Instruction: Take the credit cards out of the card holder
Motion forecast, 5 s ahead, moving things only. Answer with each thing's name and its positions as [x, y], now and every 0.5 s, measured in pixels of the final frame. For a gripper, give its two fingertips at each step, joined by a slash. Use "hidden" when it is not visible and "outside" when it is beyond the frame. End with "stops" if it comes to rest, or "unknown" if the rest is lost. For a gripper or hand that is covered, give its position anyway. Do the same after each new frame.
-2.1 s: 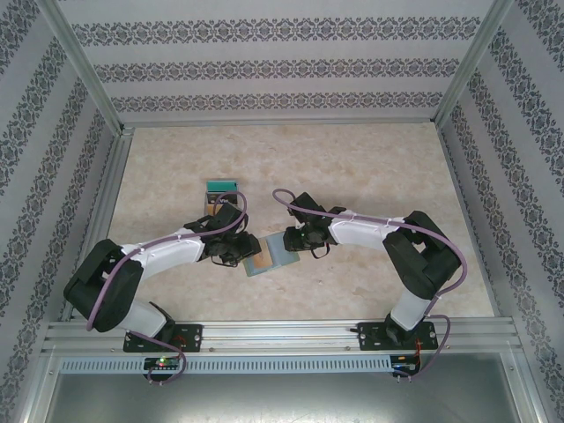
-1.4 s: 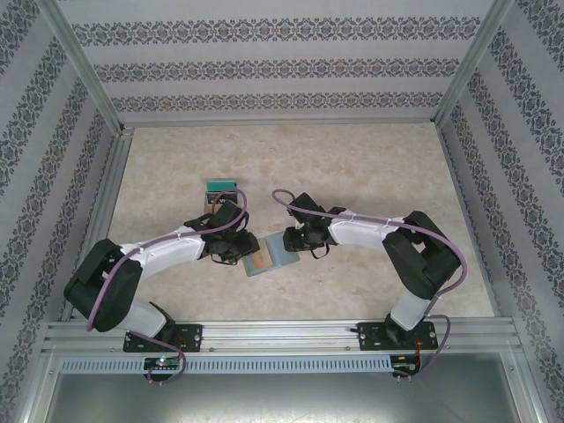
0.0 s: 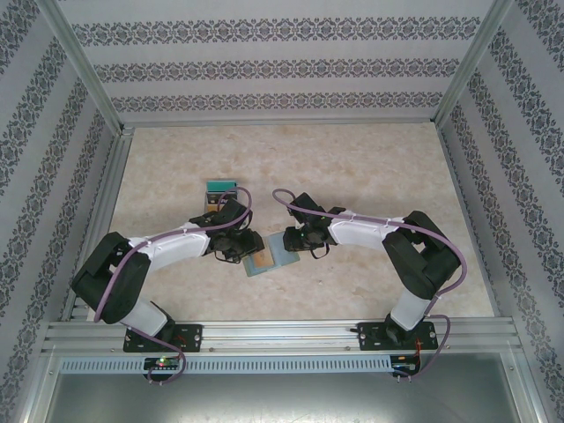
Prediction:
orange credit card: [261, 254] [262, 254] [263, 253] [264, 253] [274, 251] [284, 250] [286, 249] [286, 249] [286, 249] [286, 249] [277, 251]
robot's left gripper: [250, 253]/[260, 249] [249, 251]/[259, 246] [249, 254]/[259, 250] [255, 251]/[265, 246] [267, 244]/[276, 239] [272, 239]/[280, 235] [267, 247]/[274, 244] [267, 248]/[274, 245] [269, 251]/[274, 248] [273, 250]/[274, 250] [266, 253]/[266, 253]
robot's right gripper: [288, 245]/[297, 244] [288, 245]/[297, 244] [288, 245]/[297, 244] [288, 245]/[297, 244] [288, 245]/[297, 244] [300, 242]/[309, 242] [296, 241]/[301, 240] [294, 248]/[295, 248] stops

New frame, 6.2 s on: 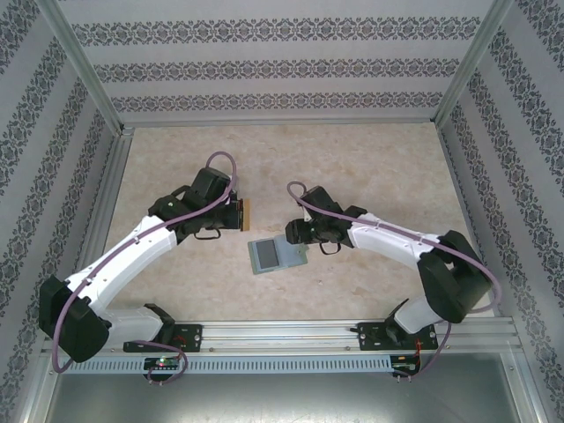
orange credit card: [244, 215] hidden hidden hidden hidden hidden [223, 213] stops
robot's left gripper: [240, 215]/[241, 215] [224, 204]/[224, 204] [220, 211]/[220, 211] [223, 213]/[223, 214] [224, 213]/[224, 214] [221, 202]/[222, 210] [220, 190]/[224, 200] [224, 189]/[236, 194] [248, 245]/[259, 240] [255, 255]/[265, 249] [258, 255]/[267, 250]
robot's right gripper: [290, 235]/[305, 233] [294, 223]/[323, 222] [297, 226]/[326, 225] [298, 225]/[327, 225] [299, 226]/[327, 226] [297, 227]/[326, 227] [296, 227]/[325, 227] [287, 235]/[313, 233] [291, 248]/[303, 246] stops

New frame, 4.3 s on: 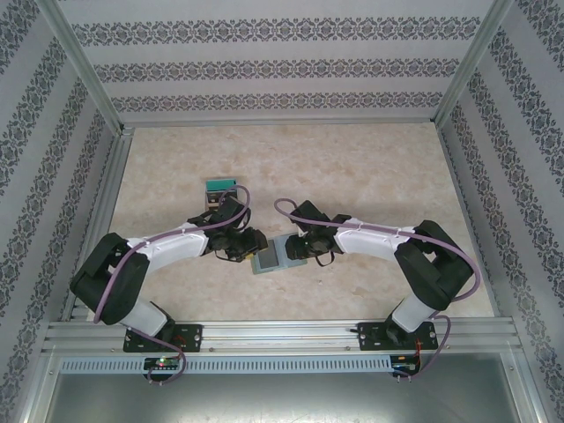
robot's left gripper: [255, 253]/[266, 248] [256, 256]/[266, 250] [261, 254]/[271, 249] [258, 254]/[268, 249] [256, 255]/[266, 251] [260, 256]/[270, 251] [267, 253]/[277, 249] [256, 254]/[267, 250] stops

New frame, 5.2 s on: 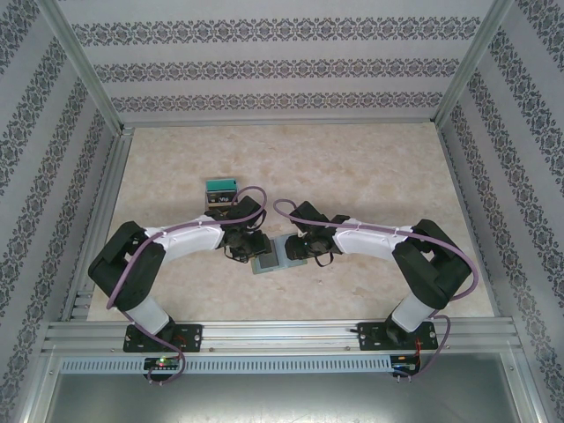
black VIP credit card: [268, 254] [270, 253] [272, 252] [281, 250] [286, 250] stops
robot's left gripper: [256, 256]/[267, 253] [258, 256]/[269, 253] [263, 255]/[275, 251] [275, 246]/[287, 242] [277, 246]/[289, 242] [272, 251]/[284, 247] [266, 243]/[275, 241] [275, 250]/[281, 248] stops
robot's right gripper: [291, 252]/[302, 250] [291, 252]/[302, 250] [291, 252]/[302, 250] [292, 251]/[303, 250] [296, 250]/[310, 249] [305, 242]/[319, 241] [307, 248]/[312, 248] [303, 245]/[306, 245] [297, 247]/[300, 247] stops

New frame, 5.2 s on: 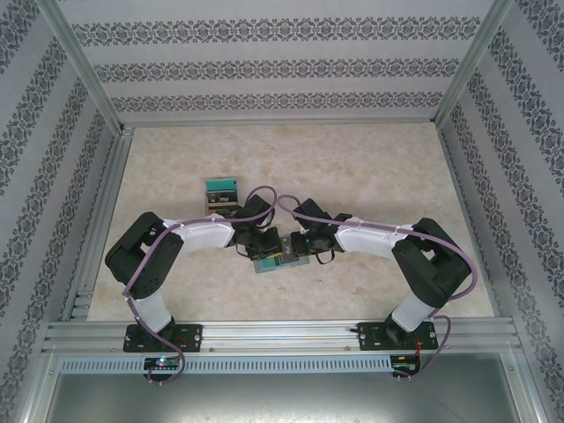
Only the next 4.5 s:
black VIP credit card: [289, 249] [284, 249] [279, 250] [278, 250] stops
robot's left gripper: [279, 253]/[280, 252] [274, 253]/[275, 253] [268, 254]/[268, 254] [268, 254]/[268, 254] [268, 254]/[268, 254] [262, 256]/[263, 256] [261, 257]/[266, 255] stops
robot's right gripper: [296, 248]/[299, 247] [296, 248]/[299, 248] [296, 248]/[299, 247] [288, 243]/[293, 243] [286, 246]/[289, 246] [288, 245]/[291, 245] [288, 245]/[292, 244] [287, 245]/[292, 244] [283, 245]/[286, 245] [283, 250]/[285, 249]

